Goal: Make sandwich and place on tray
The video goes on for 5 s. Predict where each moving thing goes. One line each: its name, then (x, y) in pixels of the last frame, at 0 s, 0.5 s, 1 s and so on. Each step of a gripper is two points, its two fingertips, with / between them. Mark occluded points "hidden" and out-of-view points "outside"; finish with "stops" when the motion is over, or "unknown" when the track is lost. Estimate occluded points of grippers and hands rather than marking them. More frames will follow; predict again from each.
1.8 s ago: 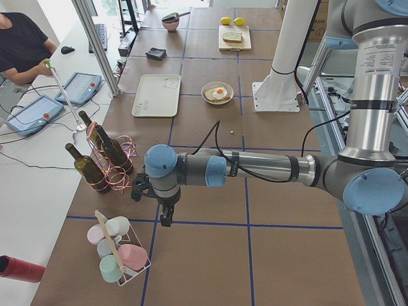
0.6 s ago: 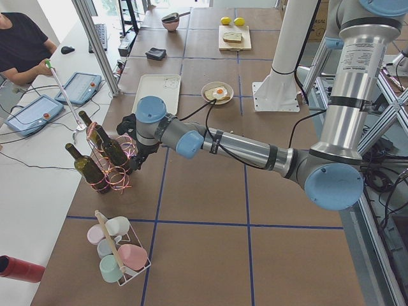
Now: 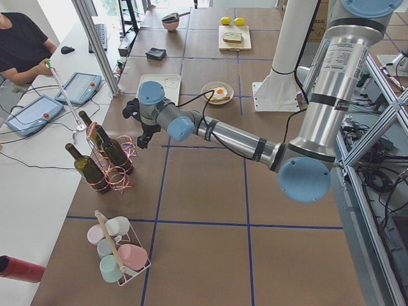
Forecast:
robot's left gripper: (145, 148)/(158, 133) (157, 127)/(165, 112) (163, 120)/(170, 105) stops
robot's right gripper: (197, 10)/(198, 7) (201, 14)/(201, 10) (208, 23)/(209, 19) (222, 25)/(223, 21) (228, 31)/(230, 27) (231, 35)/(232, 31) (233, 37)/(234, 34) (234, 37)/(234, 34) (234, 37)/(234, 35) (233, 36)/(233, 35) (229, 33)/(229, 33)

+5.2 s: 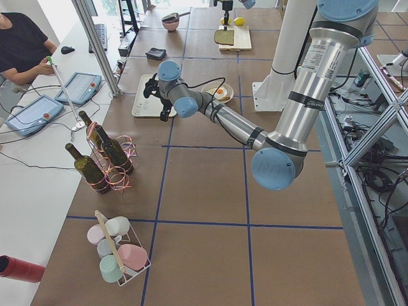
plain bread slice: (224, 37) (215, 38) (213, 50) (217, 69) (220, 87) (218, 88) stops
robot's left gripper: (166, 120)/(173, 105) (166, 122)/(173, 107) (166, 124)/(172, 109) (164, 128)/(171, 113) (164, 129)/(171, 114) (164, 128)/(171, 113) (169, 124)/(174, 109) (181, 114)/(183, 100) (203, 109)/(202, 97) (216, 106)/(215, 100) (221, 106)/(221, 102)
robot's right gripper: (226, 32)/(226, 32) (212, 34)/(212, 34) (206, 51)/(206, 51) (217, 73)/(217, 73) (221, 81)/(221, 81) (216, 80)/(216, 79) (208, 75)/(210, 73) (198, 60)/(201, 56) (195, 47)/(196, 41) (194, 37)/(194, 31) (194, 35)/(194, 29)

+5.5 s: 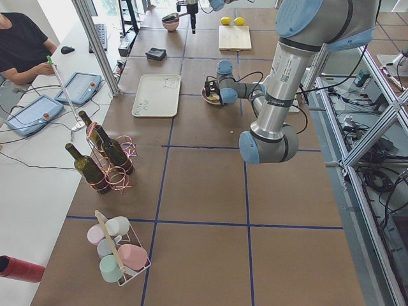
plain bread slice: (216, 90) (217, 87) (217, 85) (194, 80) (171, 79) (154, 85) (152, 88) stops
white plate with egg on toast: (217, 93) (219, 90) (219, 87) (196, 82) (174, 82) (158, 89) (155, 92) stops
robot's left gripper: (222, 106)/(221, 103) (221, 105)/(221, 104) (220, 97)/(220, 96) (206, 90)/(205, 90) (182, 91)/(182, 90) (168, 98)/(168, 98) (168, 102)/(165, 98) (172, 109)/(166, 96) (162, 115)/(161, 101) (156, 134)/(157, 119) (147, 163)/(154, 146)
robot's right gripper: (195, 35)/(195, 29) (195, 35)/(195, 29) (196, 34)/(196, 28) (198, 31)/(197, 25) (200, 22)/(199, 16) (202, 16)/(201, 10) (201, 13)/(200, 8) (200, 12)/(199, 6) (200, 10)/(199, 5) (200, 6)/(200, 1) (201, 5)/(202, 1)

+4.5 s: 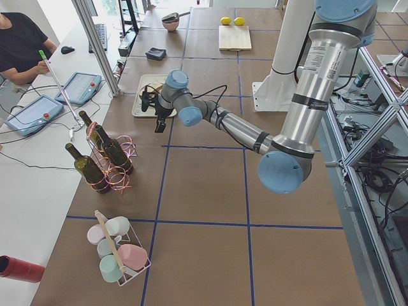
robot's left gripper: (156, 133)/(157, 118) (147, 162)/(154, 145) (139, 192)/(153, 175) (148, 218)/(161, 200) (166, 224)/(175, 203) (172, 227)/(181, 205) (175, 222)/(181, 199) stops

